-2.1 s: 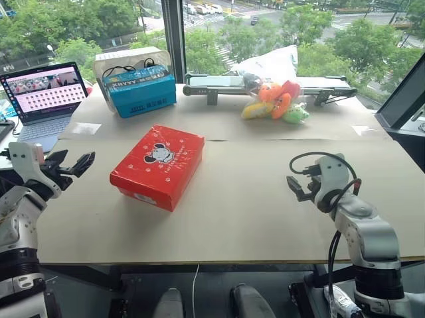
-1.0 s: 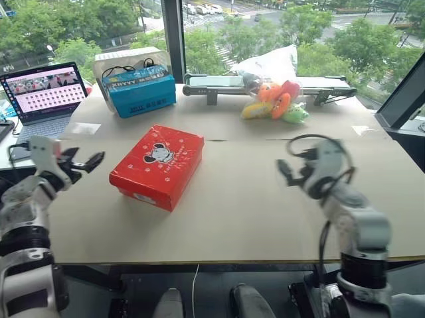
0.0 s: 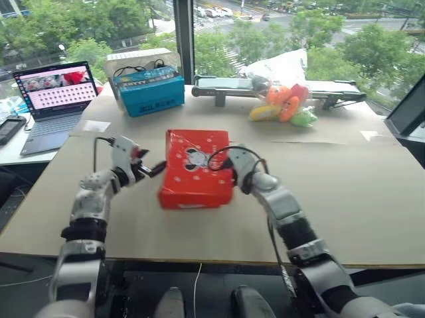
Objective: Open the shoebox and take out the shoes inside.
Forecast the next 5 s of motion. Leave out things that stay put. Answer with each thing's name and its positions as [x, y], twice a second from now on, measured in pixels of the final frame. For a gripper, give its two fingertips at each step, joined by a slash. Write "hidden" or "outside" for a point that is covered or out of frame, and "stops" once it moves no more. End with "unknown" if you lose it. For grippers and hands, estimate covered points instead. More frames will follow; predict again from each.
red shoebox with hinged lid: [197, 170] [229, 184] [232, 190] [226, 191] [226, 191] [225, 191] [219, 186] [214, 181] [198, 184] [189, 191] [189, 191]
left gripper: [149, 150]/[167, 162] [178, 170]/[195, 183] [177, 170]/[192, 186] [147, 160]/[157, 179] [126, 156]/[135, 179] [106, 151]/[115, 177] [93, 142]/[103, 168] [80, 132]/[90, 160] [76, 132]/[86, 162] [93, 145]/[102, 174] [123, 161]/[129, 188]
right gripper: [219, 174]/[222, 163] [256, 184]/[255, 171] [261, 190]/[267, 180] [277, 189]/[297, 183] [273, 195]/[285, 190] [264, 194]/[269, 191] [234, 172]/[237, 168] [204, 150]/[205, 144] [181, 146]/[183, 142] [186, 148]/[194, 142] [211, 168]/[228, 148]

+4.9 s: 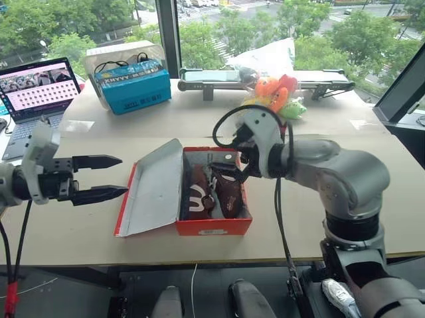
red shoebox with hinged lid: [189, 191] [189, 191] [189, 191] [189, 191] [189, 197] [193, 195] [200, 190] [211, 178] [214, 178] [217, 178] [219, 178]
brown shoe with white logo: [230, 188] [231, 188] [232, 189] [232, 189] [234, 190] [237, 178] [242, 160] [266, 146] [288, 153] [310, 160] [317, 162]
brown shoe with white logo: [199, 193] [199, 193] [199, 193] [199, 193] [201, 197] [204, 195] [209, 191] [222, 181] [224, 181] [227, 181] [229, 182]
left gripper: [123, 161]/[129, 189] [125, 160]/[131, 187] [128, 159]/[134, 185] [128, 158]/[134, 185] [128, 156]/[135, 182] [129, 153]/[136, 180] [131, 152]/[138, 179] [132, 152]/[139, 178] [133, 152]/[140, 178] [134, 152]/[141, 178] [138, 151]/[145, 178]
right gripper: [210, 165]/[229, 146] [214, 178]/[224, 159] [219, 190]/[219, 172] [222, 189]/[218, 175] [224, 189]/[218, 179] [234, 177]/[230, 169] [249, 158]/[250, 150] [274, 143]/[275, 137] [295, 153]/[296, 147] [316, 163]/[317, 157] [287, 152]/[293, 148]

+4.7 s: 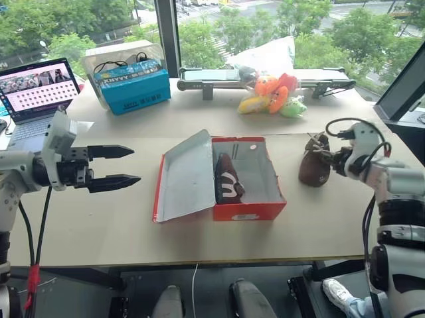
brown shoe with white logo: [228, 182] [230, 182] [231, 182] [231, 182] [231, 182] [236, 178] [255, 144] [323, 138] [353, 157] [344, 160] [342, 160]
left gripper: [135, 152]/[141, 178] [140, 151]/[147, 178] [142, 152]/[148, 179] [142, 154]/[148, 181] [142, 154]/[148, 181] [142, 154]/[148, 181] [142, 153]/[148, 180] [143, 153]/[148, 180] [144, 153]/[149, 180] [144, 153]/[149, 179] [137, 144]/[149, 167]
right gripper: [320, 158]/[323, 152] [266, 149]/[273, 145] [232, 163]/[239, 155] [222, 179]/[227, 167] [222, 180]/[227, 172] [228, 174]/[232, 169] [248, 139]/[252, 134] [305, 135]/[313, 127] [332, 152]/[338, 142] [331, 151]/[337, 139] [318, 142]/[336, 130]

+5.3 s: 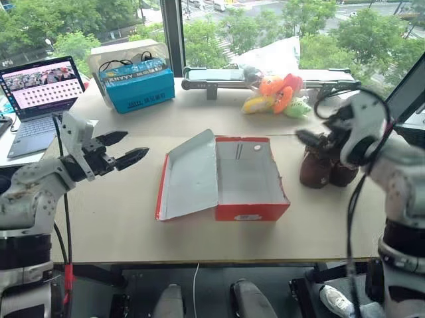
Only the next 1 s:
red shoebox with hinged lid: [220, 178] [240, 175] [239, 173]
left gripper: [128, 133]/[149, 148] [88, 172]/[118, 170] [100, 172]/[129, 170]
right gripper: [296, 133]/[323, 123] [297, 179]/[319, 174] [303, 164]/[320, 159]

